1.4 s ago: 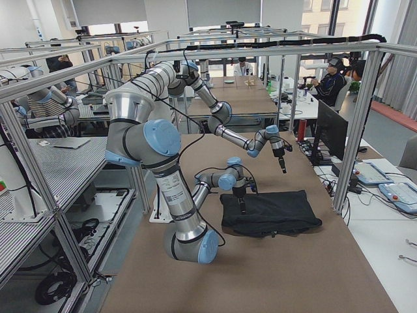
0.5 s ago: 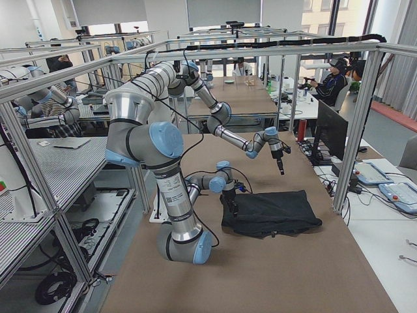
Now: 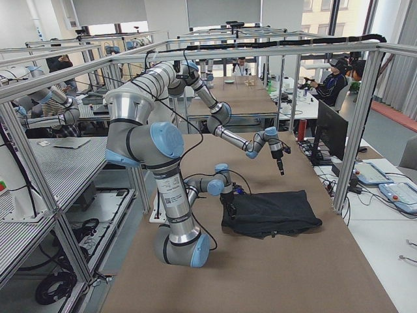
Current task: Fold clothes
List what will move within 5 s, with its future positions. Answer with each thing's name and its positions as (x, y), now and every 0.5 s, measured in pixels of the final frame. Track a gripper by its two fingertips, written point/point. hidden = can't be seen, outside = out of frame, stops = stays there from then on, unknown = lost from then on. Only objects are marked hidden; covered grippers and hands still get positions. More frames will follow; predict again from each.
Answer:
left gripper: (233, 220)/(233, 218) (232, 220)/(232, 218) (231, 220)/(231, 218) (232, 221)/(232, 219) (239, 224)/(239, 222) (246, 228)/(246, 226) stops

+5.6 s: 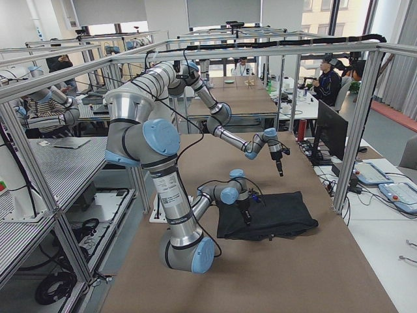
black garment: (265, 217) (265, 217) (265, 217) (263, 218) (260, 221) (259, 222) (259, 222) (259, 222) stops
left gripper: (249, 226)/(249, 224) (249, 227)/(249, 225) (248, 230)/(248, 228) (249, 231)/(249, 229) (250, 233)/(250, 231) (253, 233)/(253, 231) (258, 233)/(258, 231) (264, 234)/(264, 232) (270, 234)/(270, 232) (277, 234)/(276, 232) (284, 238)/(283, 236)

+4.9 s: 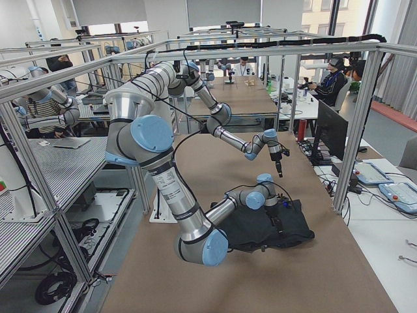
black garment: (261, 225) (261, 226) (261, 226) (261, 226) (261, 226) (260, 225) (260, 225) (259, 222) (258, 217) (256, 211) (255, 208)
left gripper: (281, 235)/(281, 233) (292, 247)/(292, 245) (303, 260)/(303, 257) (306, 262)/(306, 259) (305, 257)/(305, 254) (303, 254)/(303, 251) (301, 251)/(301, 248) (300, 248)/(299, 245) (298, 246)/(298, 244) (297, 245)/(297, 243) (282, 237)/(281, 234)
right gripper: (281, 177)/(280, 176) (281, 177)/(280, 176) (281, 177)/(280, 176) (280, 178)/(279, 177) (277, 181)/(276, 180) (268, 188)/(267, 187) (258, 195)/(257, 194) (251, 198)/(251, 197) (251, 193)/(251, 192) (251, 188)/(251, 187) (247, 183)/(246, 182)

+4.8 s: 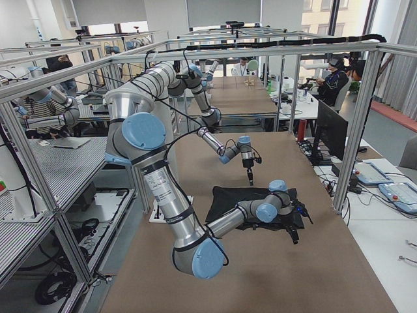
left gripper: (296, 244)/(296, 242) (266, 229)/(264, 225) (237, 213)/(232, 207) (231, 211)/(226, 205) (230, 212)/(224, 206) (229, 212)/(223, 206) (228, 214)/(222, 208) (226, 219)/(220, 213) (224, 224)/(218, 217) (222, 228)/(215, 221) (221, 226)/(215, 221)
right gripper: (251, 186)/(251, 185) (241, 181)/(241, 179) (230, 176)/(232, 173) (224, 178)/(227, 175) (219, 181)/(223, 178) (216, 183)/(220, 181) (216, 184)/(220, 182) (216, 186)/(220, 183) (216, 188)/(220, 185) stops

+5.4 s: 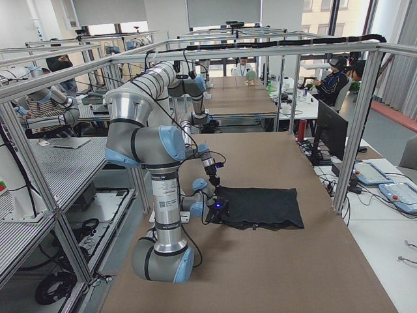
left gripper: (219, 224)/(214, 220) (218, 223)/(215, 221) (216, 222)/(214, 220) (210, 215)/(208, 214) (210, 210)/(208, 208) (233, 207)/(231, 206) (247, 208)/(245, 207) (249, 208)/(246, 206) (249, 205)/(245, 202) (248, 203)/(243, 198) (250, 205)/(245, 202)
right gripper: (217, 188)/(218, 187) (217, 187)/(218, 186) (217, 186)/(218, 185) (214, 179)/(215, 177) (216, 172)/(217, 171) (242, 169)/(243, 167) (258, 169)/(260, 168) (264, 172)/(267, 171) (268, 173)/(273, 173) (272, 173)/(279, 175) (272, 173)/(279, 176)

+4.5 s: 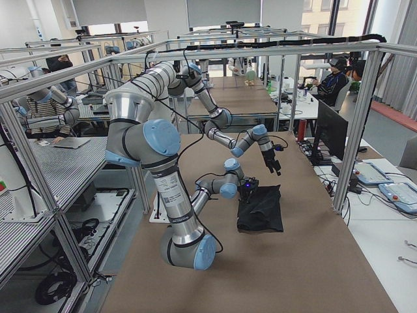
black garment: (260, 209) (260, 209) (260, 209) (260, 209) (262, 210) (264, 210) (266, 210) (268, 209) (279, 205) stops
left gripper: (248, 203)/(242, 198) (250, 205)/(246, 202) (252, 208)/(249, 205) (254, 210)/(252, 209) (271, 216)/(269, 214) (278, 216)/(276, 215) (284, 217)/(282, 215) (290, 217)/(288, 216) (290, 218)/(288, 216) (296, 238)/(294, 236) (302, 261)/(302, 259)
right gripper: (272, 173)/(280, 175) (272, 173)/(279, 176) (271, 173)/(279, 176) (271, 173)/(278, 176) (271, 173)/(278, 176) (274, 179)/(280, 181) (277, 186)/(281, 187) (280, 192)/(283, 192) (289, 184)/(291, 184) (287, 172)/(289, 171) (284, 159)/(285, 159)

